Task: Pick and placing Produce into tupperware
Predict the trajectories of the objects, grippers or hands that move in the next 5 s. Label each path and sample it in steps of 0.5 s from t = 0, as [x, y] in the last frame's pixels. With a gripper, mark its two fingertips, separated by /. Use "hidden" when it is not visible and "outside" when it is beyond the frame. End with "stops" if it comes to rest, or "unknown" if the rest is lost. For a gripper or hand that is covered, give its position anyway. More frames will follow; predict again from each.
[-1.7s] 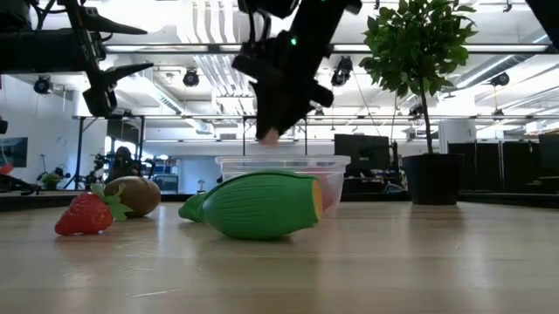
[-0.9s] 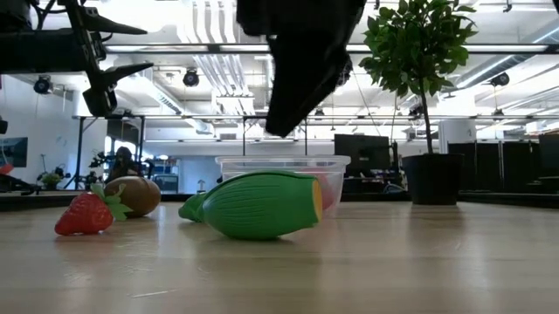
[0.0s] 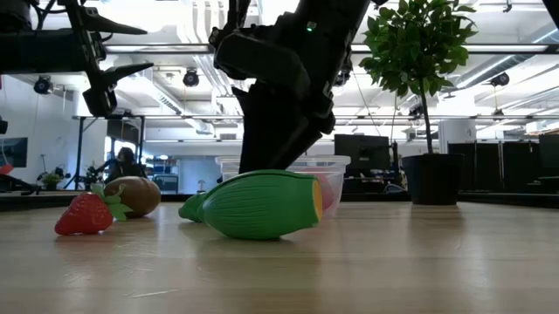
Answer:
small dark red toy fruit: hidden hidden hidden hidden hidden hidden [314, 214] [283, 152] [262, 113] hidden hidden
robot's right gripper: [245, 184]/[262, 183] [243, 202]/[260, 200] [254, 213]/[266, 210] [266, 156]/[282, 159] [295, 194]/[303, 188] [304, 215]/[308, 206] [305, 219]/[310, 212] [307, 218]/[310, 215] [258, 107]/[267, 109] [266, 146]/[281, 151] [240, 115]/[257, 127]

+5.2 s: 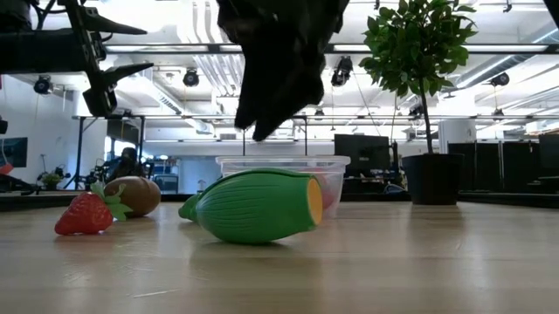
robot's right gripper: [241, 132]/[257, 141] [211, 158]/[232, 165] [222, 180]/[242, 182] [232, 194]/[253, 196] [178, 66]/[204, 86] outside [293, 26]/[304, 49] [297, 129]/[317, 139] [265, 153]/[291, 160] [243, 180]/[274, 183] [241, 196]/[272, 199]

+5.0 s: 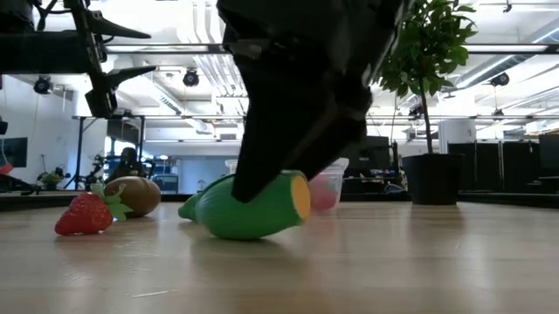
green toy corn cob: [252, 205] [260, 205] [252, 201] [264, 96] [293, 164] [272, 191] stops
robot's left gripper: [156, 68]/[152, 41] [156, 68]/[152, 41] [156, 68]/[152, 41] [156, 68]/[152, 41] [156, 68]/[152, 41] [156, 68]/[152, 41] [157, 71]/[155, 47] [155, 35]/[147, 8] [129, 108]/[123, 85] [129, 116]/[121, 97] [138, 152]/[151, 139]
robot's right gripper: [241, 196]/[272, 199] [237, 211]/[269, 211] [238, 207]/[266, 210] [263, 101]/[287, 103] [285, 143]/[307, 140] [266, 111]/[279, 115] [267, 58]/[283, 69] [271, 43]/[294, 57] [325, 43]/[347, 53] [357, 45]/[379, 48] [373, 66]/[395, 64]

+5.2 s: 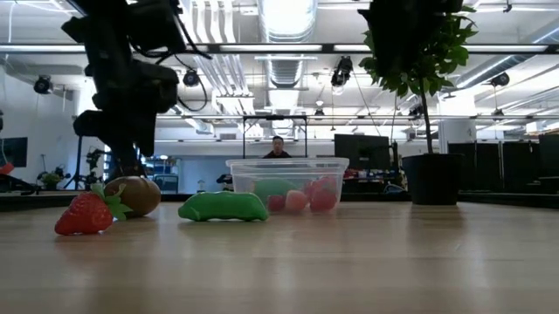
brown toy kiwi: [133, 196] [133, 196] [133, 196] [106, 195] [128, 195] [114, 196] [105, 196] [113, 195] [114, 194] [160, 171] [269, 120]
robot's left gripper: [141, 163]/[156, 153] [132, 174]/[151, 164] [173, 171]/[189, 157] [160, 145]/[172, 134] [132, 131]/[132, 114] [143, 156]/[112, 155] [133, 163]/[94, 162] [142, 195]/[101, 201] [137, 191]/[100, 195] [177, 138]/[151, 141] [275, 106]/[271, 108]
robot's right gripper: [382, 75]/[401, 71] [405, 85]/[421, 78] [402, 81]/[419, 75] [406, 85]/[421, 78] [413, 95]/[427, 85] [414, 89]/[429, 81] stops

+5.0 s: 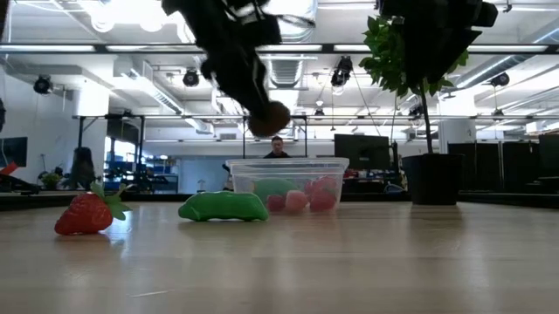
brown toy kiwi: [269, 120] [276, 125] [281, 123] [292, 159] [297, 184] stops
red toy strawberry: [90, 212] [90, 212] [90, 212] [90, 212] [90, 212] [90, 212] [90, 212] [90, 212] [90, 212] [143, 173] [210, 125]
robot's left gripper: [275, 106]/[271, 108] [281, 115]/[281, 117] [284, 108]/[291, 109] [281, 116]/[291, 115] [211, 117]/[189, 109] [153, 100]/[154, 74] [86, 162]/[70, 150] [87, 200]/[76, 208] [109, 218]/[104, 220] [96, 225]/[91, 226] [164, 145]/[168, 136]
robot's right gripper: [410, 87]/[429, 83] [409, 86]/[428, 82] [409, 86]/[428, 82] [410, 85]/[428, 81] [410, 85]/[427, 81] [414, 86]/[430, 82] [429, 80]/[434, 74] [442, 95]/[447, 86] [447, 106]/[455, 96] stops

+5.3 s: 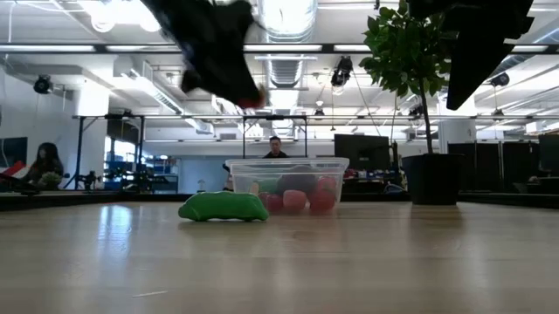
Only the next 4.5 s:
red toy strawberry: [250, 96] [254, 135] [257, 174] [259, 197] stops
green toy pea pod: [224, 207] [224, 207] [224, 207] [225, 206] [233, 198] [254, 164] [279, 122] [265, 184] stops
robot's left gripper: [252, 97]/[258, 90] [257, 132]/[269, 118] [226, 141]/[213, 132] [230, 188]/[223, 191] [239, 202]/[234, 207] [260, 169]/[259, 169] [282, 114]/[287, 111] [281, 136]/[292, 132] outside outside
robot's right gripper: [451, 108]/[458, 99] [455, 107]/[465, 100] [456, 108]/[462, 99] [459, 108]/[465, 100] [459, 109]/[466, 101] [458, 108]/[465, 101] [458, 109]/[464, 101] [461, 110]/[467, 102] outside outside

